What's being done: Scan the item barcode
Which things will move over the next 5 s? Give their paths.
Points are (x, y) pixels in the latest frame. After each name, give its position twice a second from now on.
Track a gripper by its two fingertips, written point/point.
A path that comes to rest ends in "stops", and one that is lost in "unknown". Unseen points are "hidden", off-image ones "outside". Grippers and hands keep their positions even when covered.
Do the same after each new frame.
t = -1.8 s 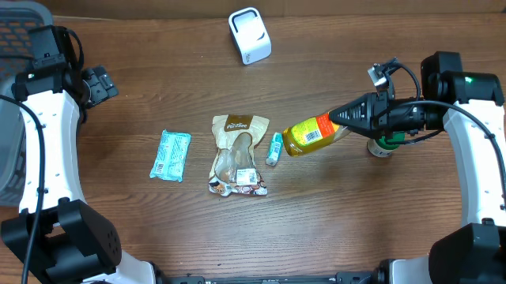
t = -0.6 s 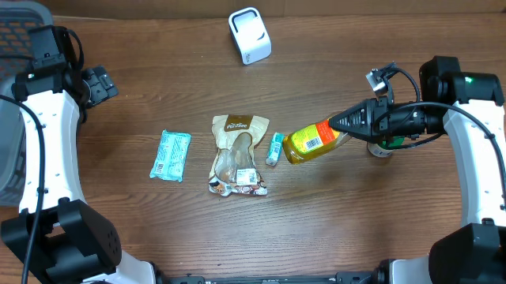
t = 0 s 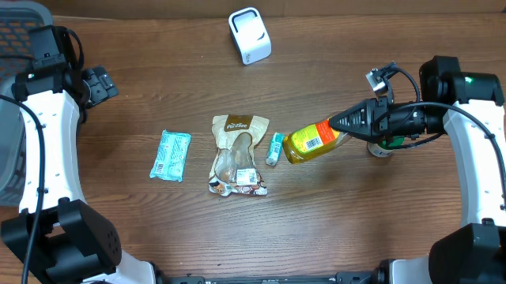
yellow liquid bottle: (319, 139) (319, 139) (319, 139) (320, 138) (320, 138) (320, 147) (315, 155) (299, 165) (299, 159) (311, 121) (299, 52)
robot's right gripper: (330, 124)/(333, 126) (330, 124)/(333, 126) (331, 124)/(334, 126) (331, 124)/(335, 126) (331, 124)/(335, 125) (331, 128)/(335, 130) (325, 139)/(328, 141) (303, 150)/(306, 151) (306, 145)/(310, 144) (315, 112)/(322, 112) (323, 19)/(336, 15)

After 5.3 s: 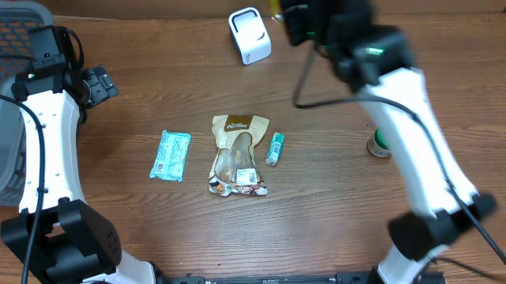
yellow liquid bottle: (281, 5) (258, 8) (260, 20) (259, 20) (266, 22) (301, 27) (380, 82) (386, 94) (390, 102) stops
robot's right gripper: (281, 8)/(293, 1) (247, 20)/(254, 12) (252, 30)/(257, 23) (251, 30)/(257, 24) (257, 34)/(262, 28) (288, 29)/(297, 22) (358, 56)/(369, 55) (389, 87)/(400, 89) (392, 87)/(404, 90) (383, 87)/(412, 94) (378, 59)/(414, 69)

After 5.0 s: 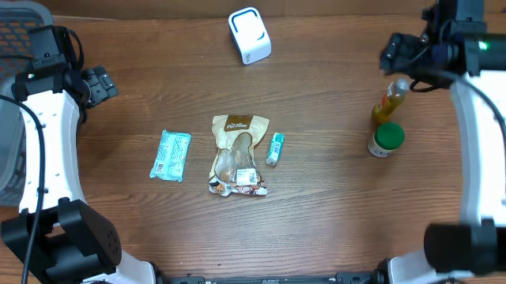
robot's right gripper: (378, 59)/(414, 69) (314, 77)/(353, 82) (312, 76)/(351, 80) (312, 76)/(351, 80) (312, 76)/(351, 80) (312, 76)/(351, 80) (311, 66)/(349, 69) (311, 83)/(350, 88) (313, 96)/(345, 101) (314, 102)/(342, 106) (310, 104)/(337, 107)

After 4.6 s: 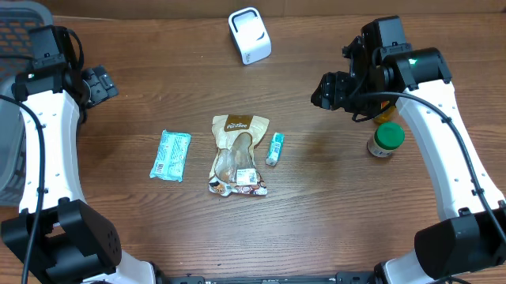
small teal tissue pack: (274, 149) (274, 149) (274, 149) (274, 149) (274, 149) (274, 149) (274, 149) (281, 149) (289, 150) (314, 147) (315, 146)
robot's right gripper: (314, 102)/(342, 106) (308, 104)/(335, 107) (294, 112)/(321, 114) (280, 120)/(305, 121) (275, 139)/(293, 143) (266, 145)/(282, 148) (271, 143)/(287, 146) (275, 146)/(284, 148) (291, 145)/(292, 146) (316, 141)/(317, 141) (318, 140)/(319, 140)

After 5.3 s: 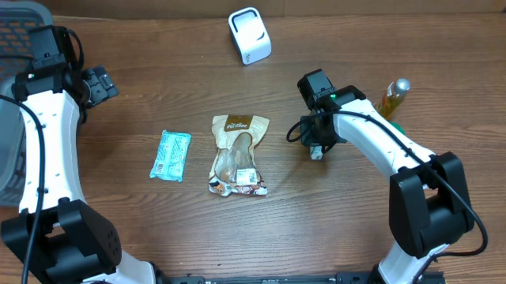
small teal tissue pack: (315, 145) (315, 145) (315, 145) (315, 145) (317, 144) (319, 143) (321, 142) (322, 141) (315, 141) (306, 141) (306, 141)
robot's right gripper: (318, 140)/(319, 140) (317, 140)/(319, 140) (317, 140)/(319, 140) (317, 139)/(319, 139) (317, 139)/(319, 139) (317, 139)/(320, 139) (324, 136)/(327, 136) (315, 136)/(334, 136) (294, 138)/(312, 139) (291, 118)/(325, 121) (294, 117)/(329, 120)

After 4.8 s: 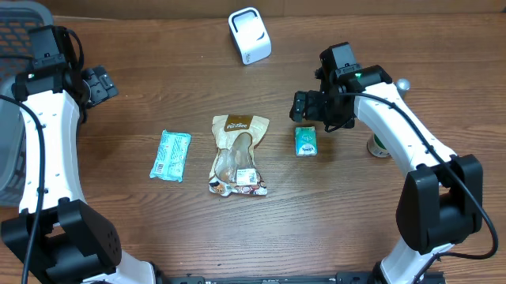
robot's right gripper: (294, 117)/(329, 121) (294, 117)/(329, 120) (294, 117)/(329, 120) (294, 117)/(329, 121) (294, 116)/(328, 119) (293, 113)/(328, 117) (313, 130)/(328, 132) (314, 137)/(323, 138) (312, 142)/(319, 142) (309, 141)/(316, 141) (304, 140)/(317, 141)

